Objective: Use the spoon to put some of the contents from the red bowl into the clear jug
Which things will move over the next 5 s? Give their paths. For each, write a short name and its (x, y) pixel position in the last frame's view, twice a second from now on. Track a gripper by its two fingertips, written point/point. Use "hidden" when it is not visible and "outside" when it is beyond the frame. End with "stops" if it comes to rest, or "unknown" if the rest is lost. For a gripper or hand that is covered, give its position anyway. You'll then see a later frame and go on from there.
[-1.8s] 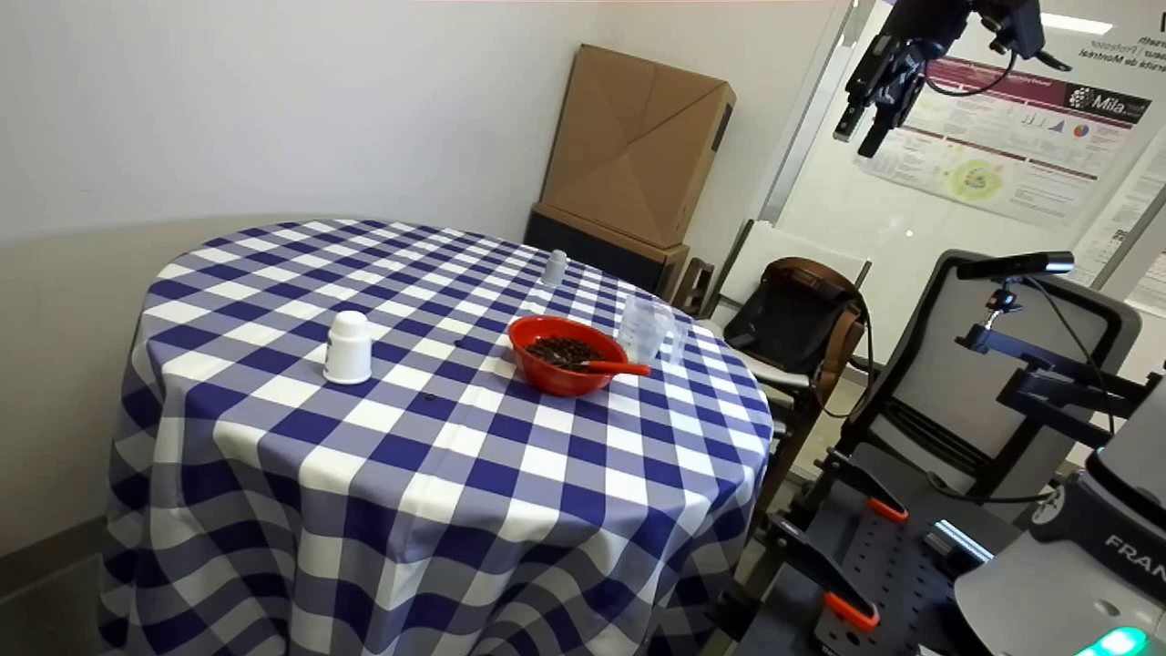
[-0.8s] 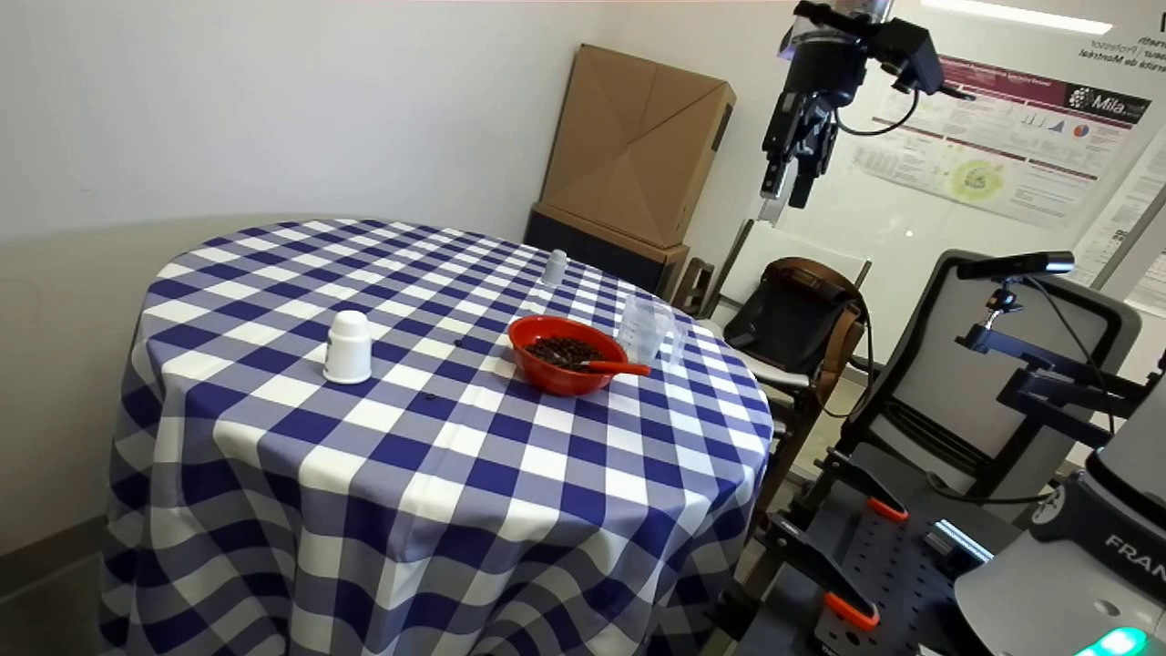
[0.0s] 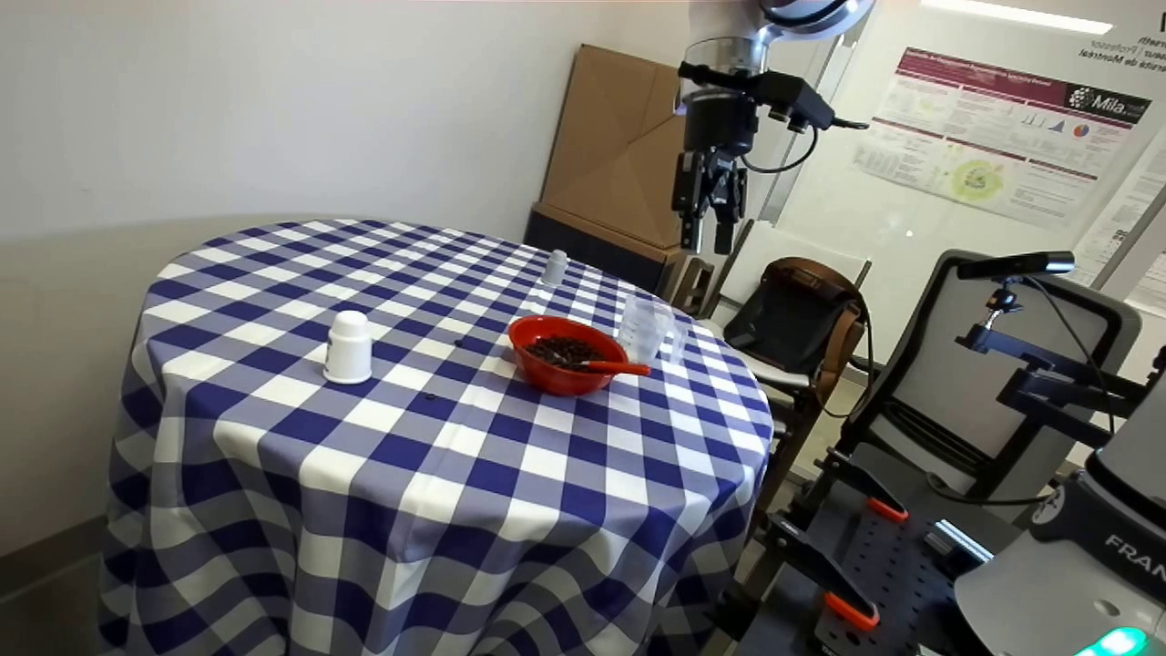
metal spoon with red handle: (598, 364) (598, 364) (598, 364) (598, 364) (598, 364) (598, 364) (598, 364) (596, 364) (595, 363) (586, 354) (581, 343)
gripper: (722, 253)/(692, 255) (691, 277)/(656, 281) (683, 294)/(646, 300) (677, 317)/(639, 324) (671, 331)/(633, 340) (663, 345)/(623, 357) (663, 361)/(623, 375) (653, 377)/(631, 386) (646, 381)/(637, 385) (641, 374)/(633, 378) (638, 359)/(629, 362)

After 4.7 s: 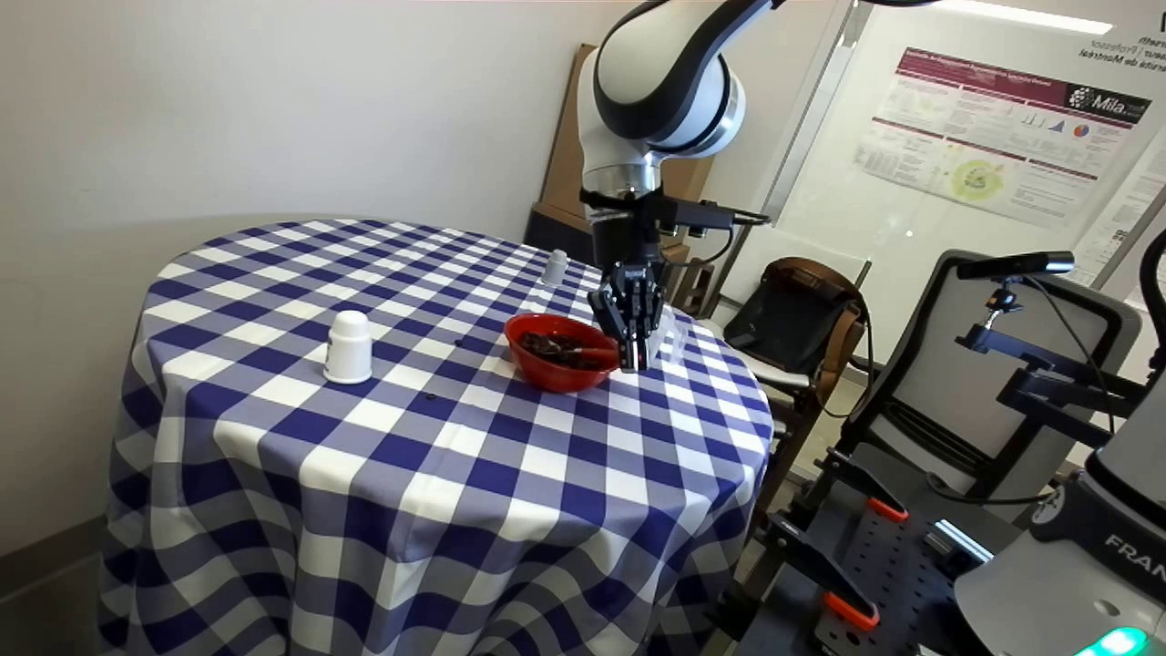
metal spoon with red handle: (581, 350) (581, 340) (597, 333) (627, 322) (661, 310) (680, 304) (694, 301) (697, 299) (697, 299) (692, 295) (685, 289)
gripper: (639, 369)/(631, 372) (639, 358)/(630, 360) (657, 355)/(649, 358) (685, 331)/(677, 333) (719, 325)/(712, 327) (738, 325)/(731, 326) (750, 322)/(743, 323) (754, 318)/(748, 321) (756, 317)/(750, 322) (749, 319)/(744, 325) (742, 309)/(737, 316)

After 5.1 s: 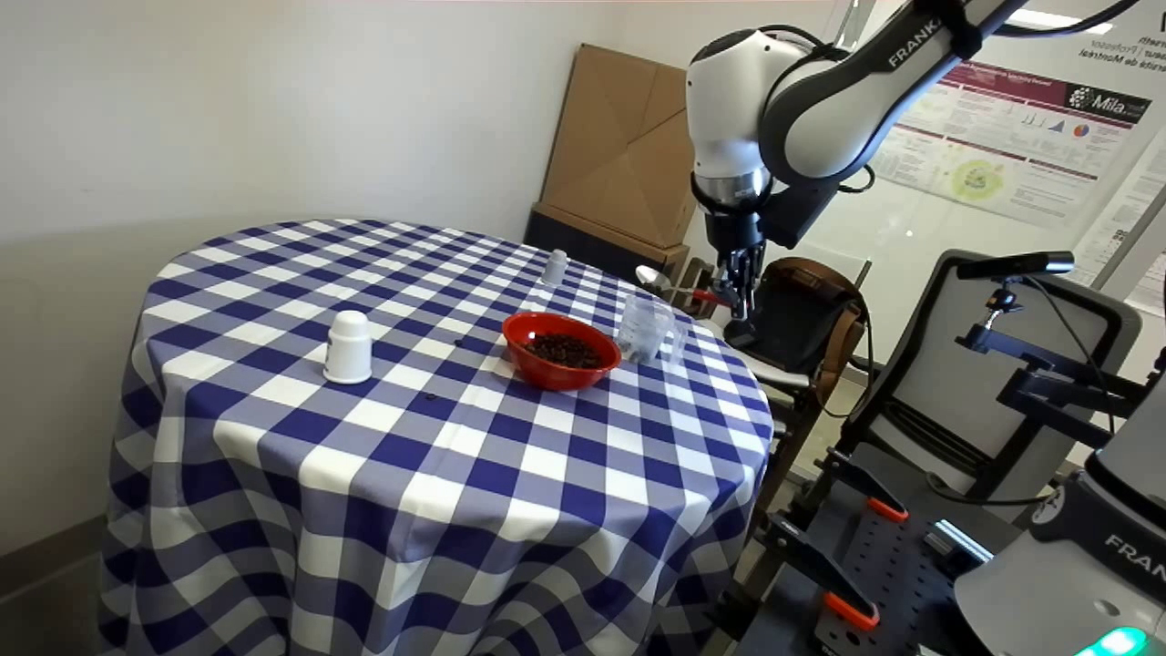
metal spoon with red handle: (683, 288) (684, 285) (685, 282) (675, 277) (652, 249) (627, 272) (634, 324) (621, 338) (601, 346) (592, 350) (590, 354)
gripper: (742, 308)/(737, 315) (742, 303)/(737, 311) (743, 301)/(738, 309) (735, 303)/(729, 310) (710, 268)/(704, 274) (699, 298)/(695, 304) (713, 342)/(709, 349) (691, 349)/(688, 355) (670, 351)/(666, 358) (663, 353)/(658, 363) (662, 335)/(647, 363)

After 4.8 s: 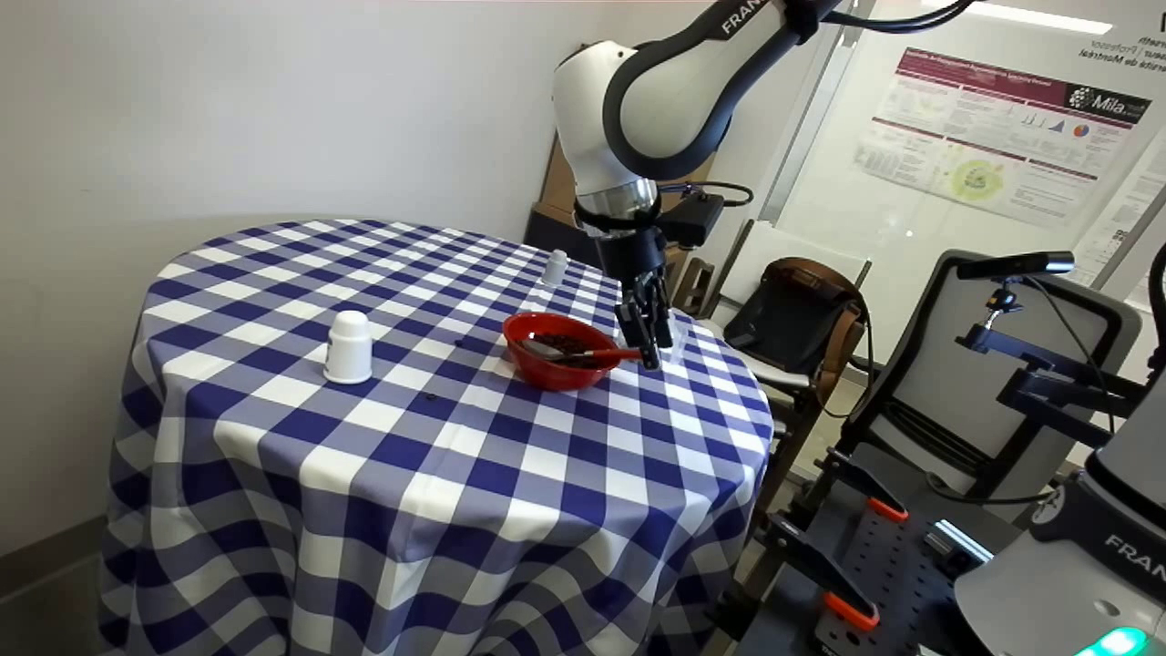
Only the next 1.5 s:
gripper: (664, 345)/(653, 367) (661, 304)/(636, 331) (665, 238)/(633, 252) (681, 196)/(642, 196)

